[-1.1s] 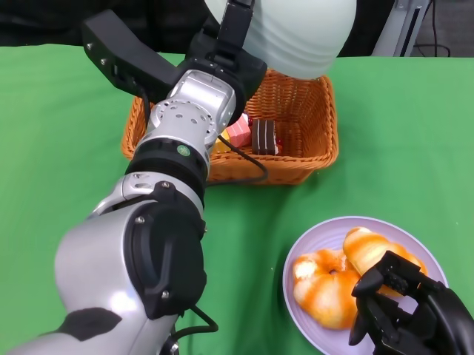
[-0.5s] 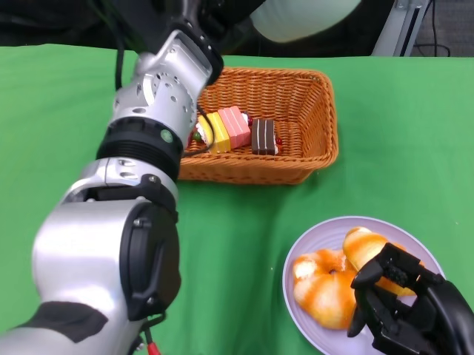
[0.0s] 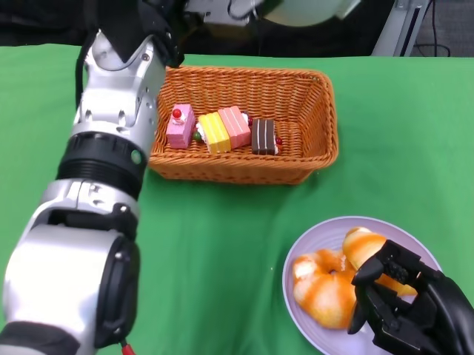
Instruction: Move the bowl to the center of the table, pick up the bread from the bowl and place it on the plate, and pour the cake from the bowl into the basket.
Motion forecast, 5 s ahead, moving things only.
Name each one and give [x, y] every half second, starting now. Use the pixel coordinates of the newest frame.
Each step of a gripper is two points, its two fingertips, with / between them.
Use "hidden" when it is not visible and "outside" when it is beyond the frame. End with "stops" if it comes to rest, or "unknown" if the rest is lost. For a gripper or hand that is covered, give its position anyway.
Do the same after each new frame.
pale green bowl: [304, 0] [302, 39] [288, 110] [274, 181] [247, 235] [208, 237] [184, 223] [191, 226] [184, 231] [178, 237] [178, 237]
left black gripper: outside [264, 77]/[254, 51] [233, 155]/[233, 134] [201, 233]/[211, 218] [170, 292]/[184, 283] [143, 293]/[155, 288] [127, 279]/[138, 278] [136, 285]/[148, 283] [133, 303]/[162, 283] [130, 346]/[201, 242] [162, 305]/[205, 226]

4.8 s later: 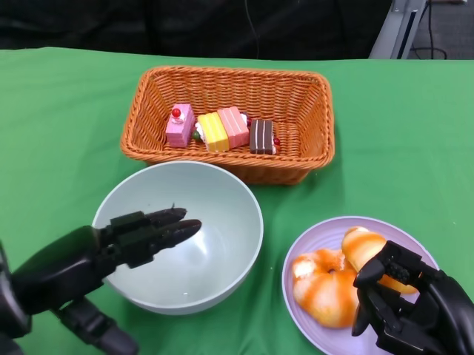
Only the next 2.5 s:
left black gripper: [136, 351]/[201, 224] [201, 237]/[212, 229] [200, 272]/[202, 304] [201, 283]/[202, 314] [202, 293]/[202, 323] [203, 303]/[201, 333]
right black gripper: [354, 335]/[355, 285] [350, 337]/[353, 287] [346, 334]/[348, 293] [345, 336]/[346, 293] [343, 338]/[343, 294] [342, 341]/[341, 294]

